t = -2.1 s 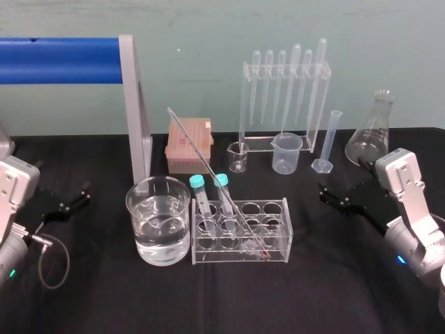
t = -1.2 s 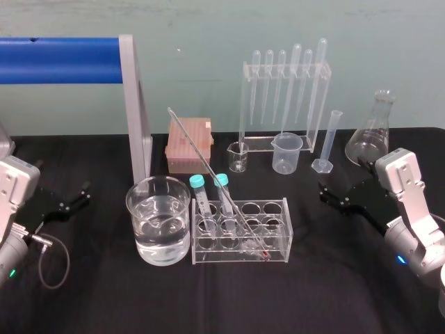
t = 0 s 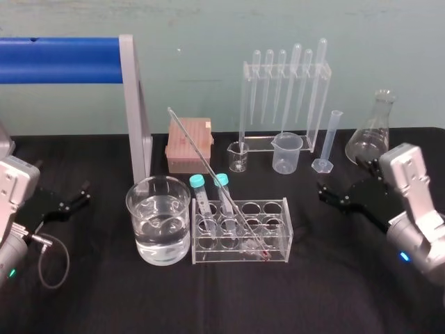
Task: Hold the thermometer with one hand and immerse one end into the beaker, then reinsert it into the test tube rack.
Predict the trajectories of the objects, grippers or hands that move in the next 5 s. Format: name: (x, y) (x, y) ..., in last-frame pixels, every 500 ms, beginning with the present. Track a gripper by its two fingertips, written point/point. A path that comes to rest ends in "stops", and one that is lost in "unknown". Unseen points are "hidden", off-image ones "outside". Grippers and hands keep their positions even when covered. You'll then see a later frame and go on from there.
glass thermometer with red tip: (218, 184) (218, 184) (218, 184) (218, 184) (218, 184) (219, 183) (219, 183) (220, 182) (221, 170) (224, 143) (226, 115)
robot's right gripper: (318, 177)/(355, 157) (279, 144)/(306, 123) (209, 162)/(228, 129) (178, 167)/(198, 135) (179, 165)/(199, 134) (176, 165)/(196, 135) (178, 162)/(195, 137) (183, 155)/(191, 143) (189, 150)/(191, 148) (192, 135)/(194, 132) (211, 74)/(213, 72)

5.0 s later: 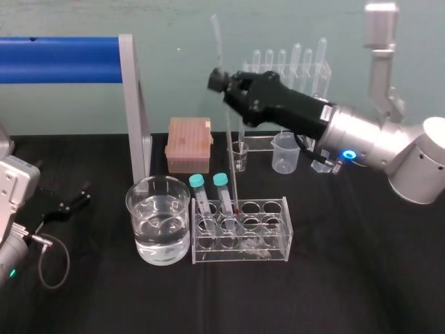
glass thermometer with red tip: (226, 115) (194, 75) (160, 57) (131, 121) (139, 157) (142, 166) stops
robot's right gripper: (211, 74)/(213, 72) (219, 15)/(220, 12) outside (107, 92)/(108, 89) (113, 130)/(115, 128) (118, 134)/(119, 132) (117, 133)/(118, 130) (118, 135)/(119, 132) stops

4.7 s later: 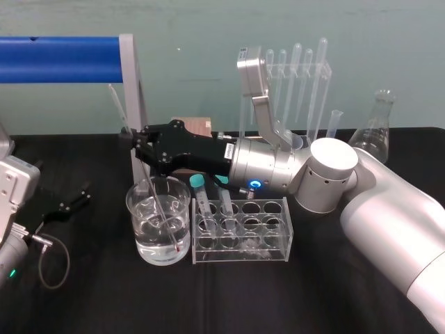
glass thermometer with red tip: (145, 168) (145, 168) (145, 169) (146, 169) (146, 169) (147, 169) (150, 139) (172, 67) (234, 75) (250, 119) (244, 149)
robot's right gripper: (119, 136)/(120, 133) (119, 137)/(120, 135) (120, 138)/(121, 135) (120, 138)/(122, 136) (120, 138)/(122, 136) (122, 138)/(124, 136) (121, 132)/(123, 129) outside (236, 29)/(238, 26) (238, 88)/(240, 86) (229, 114)/(230, 111)

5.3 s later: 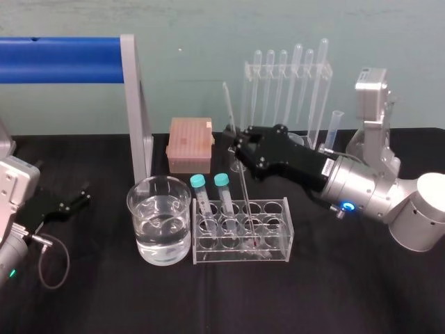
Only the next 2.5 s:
glass thermometer with red tip: (240, 165) (238, 173) (233, 176) (224, 178) stops
robot's right gripper: (222, 133)/(224, 130) (217, 143)/(218, 140) (215, 143)/(219, 138) (208, 149)/(222, 129) (215, 143)/(238, 115) (292, 145)/(325, 129)

